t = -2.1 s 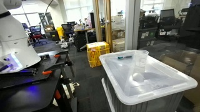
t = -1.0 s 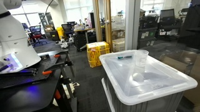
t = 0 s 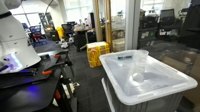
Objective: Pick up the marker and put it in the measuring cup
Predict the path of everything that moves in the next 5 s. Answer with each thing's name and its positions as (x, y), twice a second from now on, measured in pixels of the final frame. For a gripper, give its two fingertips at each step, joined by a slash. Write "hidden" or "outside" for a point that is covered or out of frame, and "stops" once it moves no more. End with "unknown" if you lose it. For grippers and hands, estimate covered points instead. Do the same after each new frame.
gripper: outside outside outside (131, 3)/(121, 2) (130, 8)/(120, 6) (129, 10)/(120, 6) (124, 18)/(116, 14) (123, 27)/(116, 22) (124, 31)/(118, 27) (123, 37)/(117, 32) (124, 42)/(119, 37)

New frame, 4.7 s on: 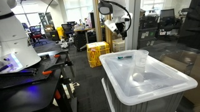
gripper: (123, 39)/(118, 34) (124, 44)/(120, 39) (125, 46)/(120, 42) (126, 46)/(122, 42) (125, 49)/(121, 45) (125, 52)/(121, 48) (127, 54)/(122, 50) (127, 56)/(123, 52) (127, 57)/(123, 53) (127, 58)/(124, 55) (127, 57)/(126, 56)

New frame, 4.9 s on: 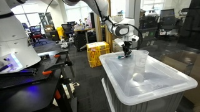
teal marker: (125, 57) (128, 56) (131, 53) (134, 51) (136, 49) (137, 47) (138, 45) (140, 43) (141, 41) (143, 40) (145, 39)
gripper: (126, 57)/(126, 56) (130, 56)/(129, 56) (133, 53)/(132, 53) (136, 51)/(135, 50) (138, 49)/(137, 48) (139, 47)/(138, 47) (141, 44)/(140, 45) (142, 42)/(141, 42) (143, 39)/(143, 40) (145, 38)/(145, 39) (148, 37)/(148, 38)

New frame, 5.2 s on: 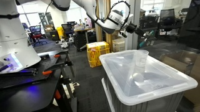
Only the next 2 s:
teal marker: (146, 39) (147, 40) (145, 46) (144, 52) (142, 57)

